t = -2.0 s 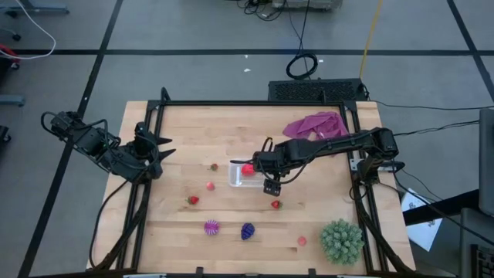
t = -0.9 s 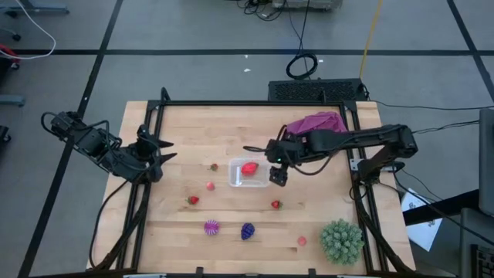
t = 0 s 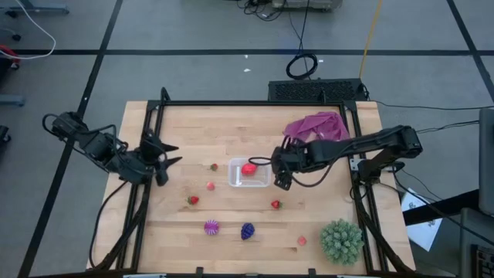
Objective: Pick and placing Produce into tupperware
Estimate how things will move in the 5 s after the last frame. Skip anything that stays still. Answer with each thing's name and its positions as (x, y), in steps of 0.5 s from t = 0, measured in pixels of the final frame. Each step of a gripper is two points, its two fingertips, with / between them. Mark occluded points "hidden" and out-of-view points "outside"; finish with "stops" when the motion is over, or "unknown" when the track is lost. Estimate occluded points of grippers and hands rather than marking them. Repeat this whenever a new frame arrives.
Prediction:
robot's left gripper: (180, 149)/(183, 158) (184, 150)/(188, 159) (187, 153)/(190, 161) (187, 153)/(190, 162) (187, 154)/(190, 163) (193, 156)/(196, 165) (203, 158)/(206, 166) (206, 160)/(209, 166) (208, 159)/(212, 165) (209, 161)/(213, 167) (211, 162)/(215, 168)
robot's right gripper: (277, 172)/(284, 157) (276, 160)/(284, 145) (285, 162)/(290, 147) (283, 161)/(288, 146) (283, 166)/(286, 149) (283, 169)/(285, 152) (283, 170)/(285, 153) stops

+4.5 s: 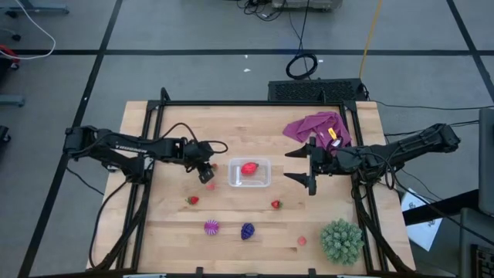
small dark strawberry: (214, 167) (214, 167) (214, 167) (214, 167) (214, 167) hidden hidden hidden (234, 168) (237, 173) (238, 176)
robot's left gripper: (209, 161)/(213, 167) (211, 162)/(215, 168) (212, 162)/(215, 169) (214, 164)/(217, 170) (214, 164)/(217, 171) (214, 164)/(217, 170) (215, 165)/(217, 169) (217, 163)/(219, 167) (235, 164)/(237, 170) (239, 170)/(240, 175) (241, 173)/(242, 179)

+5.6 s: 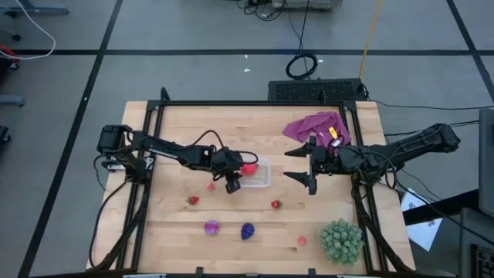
robot's left gripper: (240, 170)/(242, 176) (240, 165)/(242, 173) (213, 170)/(216, 178) (207, 177)/(211, 186) (208, 179)/(213, 189) (208, 181)/(213, 191) (211, 183)/(215, 193) (211, 184)/(215, 192) (212, 185)/(214, 191) (214, 184)/(216, 190) (219, 172)/(221, 179)

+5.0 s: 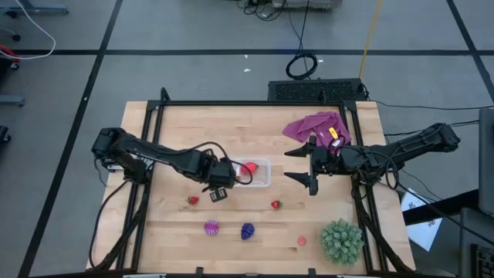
robot's left gripper: (219, 172)/(221, 179) (238, 165)/(239, 173) (241, 167)/(242, 174) (238, 166)/(240, 173) (237, 166)/(239, 173) (237, 167)/(239, 173) (238, 165)/(240, 173) (238, 159)/(241, 169) (209, 185)/(214, 195) (193, 195)/(198, 204) (190, 192)/(195, 201)

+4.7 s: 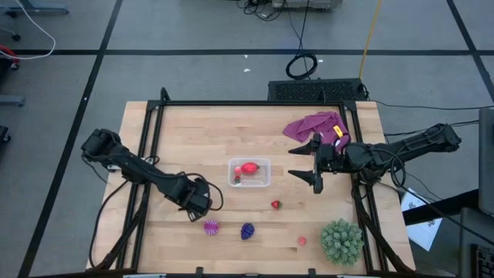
robot's left gripper: (190, 193)/(195, 203) (192, 193)/(196, 203) (192, 194)/(196, 203) (193, 194)/(196, 202) (195, 195)/(197, 201) (196, 192)/(198, 198) (209, 173)/(211, 179) (230, 167)/(232, 174) (241, 168)/(242, 174) (245, 170)/(246, 176) (247, 174)/(248, 180)
robot's right gripper: (288, 170)/(289, 152) (289, 168)/(289, 150) (289, 168)/(289, 150) (289, 168)/(289, 150) (289, 168)/(289, 150) (289, 167)/(289, 149) (289, 167)/(289, 148) (289, 166)/(290, 147) (288, 158)/(293, 139) (295, 151)/(301, 131) (296, 150)/(301, 131)

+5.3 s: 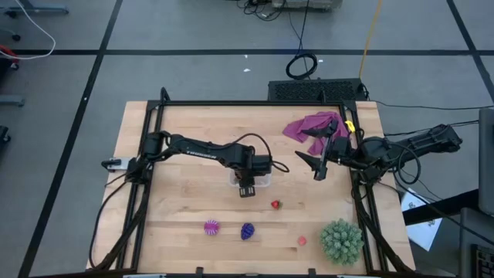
robot's left gripper: (248, 175)/(248, 181) (248, 174)/(249, 182) (246, 170)/(247, 182) (228, 172)/(232, 185) (220, 211)/(224, 225) (216, 218)/(217, 232) (215, 220)/(217, 234) (210, 217)/(213, 234) stops

